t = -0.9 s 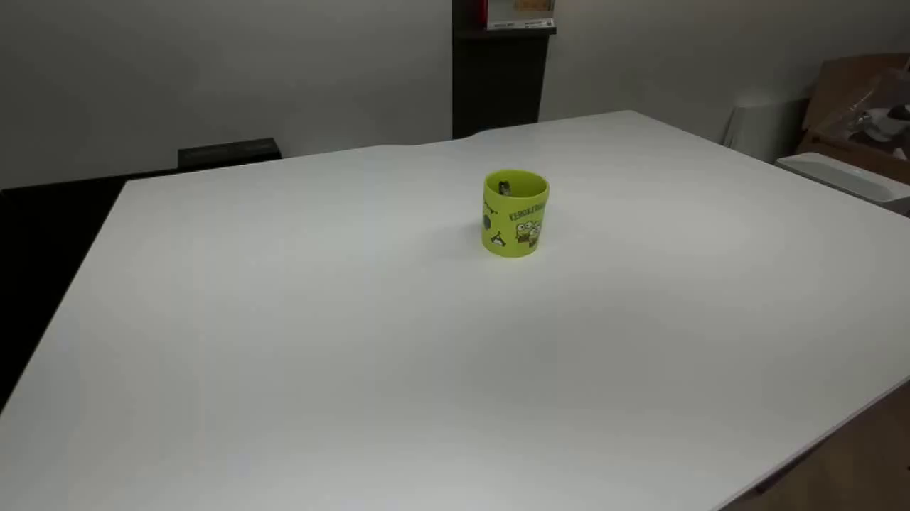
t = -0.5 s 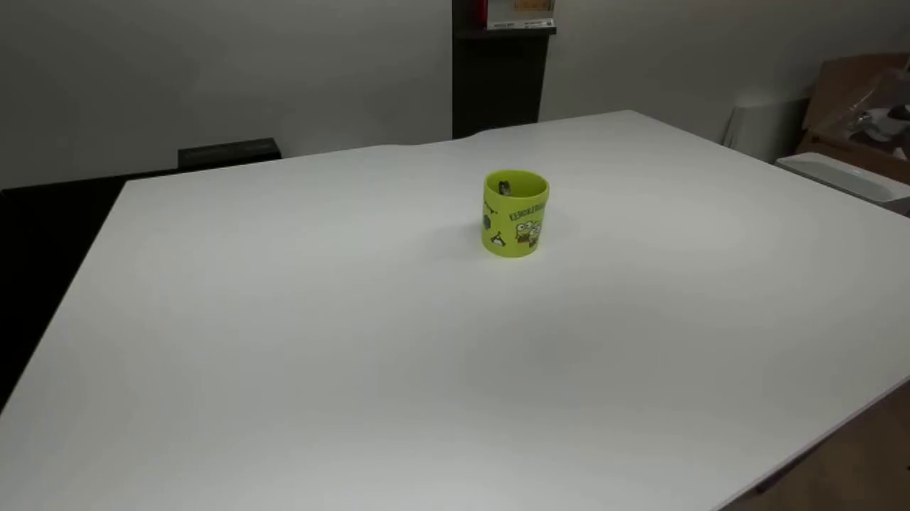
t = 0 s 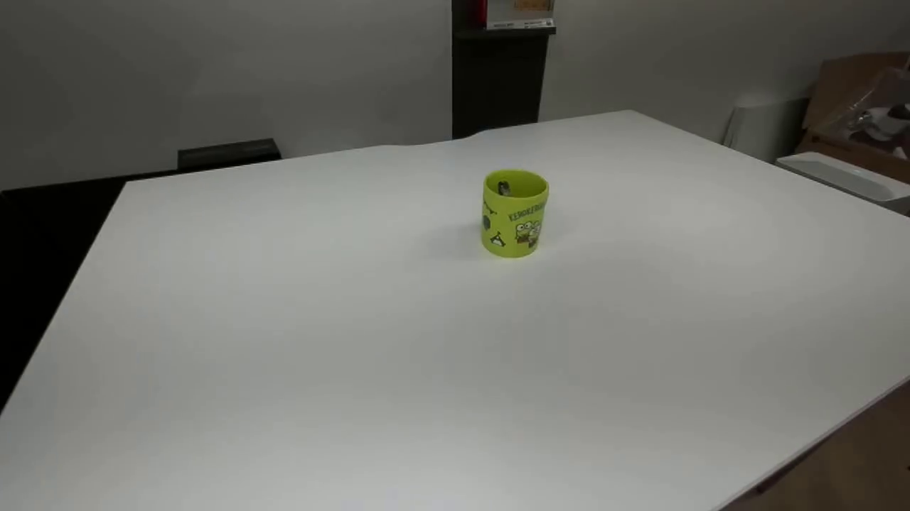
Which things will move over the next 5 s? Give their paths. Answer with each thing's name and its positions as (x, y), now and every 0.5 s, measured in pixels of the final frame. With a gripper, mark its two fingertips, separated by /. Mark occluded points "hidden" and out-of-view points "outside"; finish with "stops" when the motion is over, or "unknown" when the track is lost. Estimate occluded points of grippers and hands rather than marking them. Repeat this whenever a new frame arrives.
gripper: outside outside outside/(629, 9) (564, 54)/(514, 80) (539, 76)/(492, 101) (518, 106)/(473, 136) (505, 134)/(461, 169) (533, 164)/(489, 201) (547, 161)/(505, 198) (536, 171)/(510, 195) (521, 184)/(516, 189)

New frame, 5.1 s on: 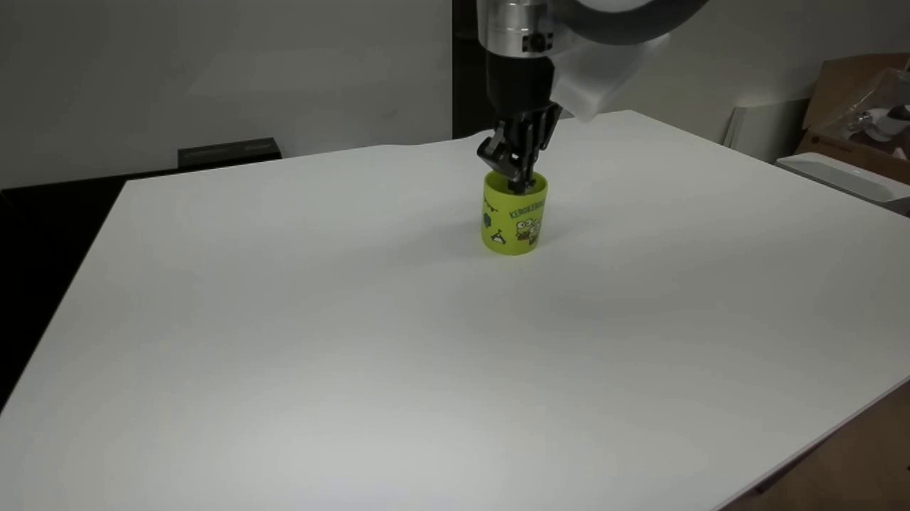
black and white pen: (509, 207) (508, 199) (514, 139) (507, 86) (511, 98) (496, 110) (490, 133) (493, 152) (508, 180) (535, 222) (537, 231)
gripper: (520, 184)/(515, 188) (514, 177)/(509, 181) (518, 122)/(513, 125) (518, 45)/(512, 45) (534, 57)/(526, 53) (522, 89)/(515, 81) (518, 122)/(512, 114) (520, 128)/(514, 120) (535, 169)/(529, 162) (562, 205)/(556, 200) (567, 218)/(561, 213)

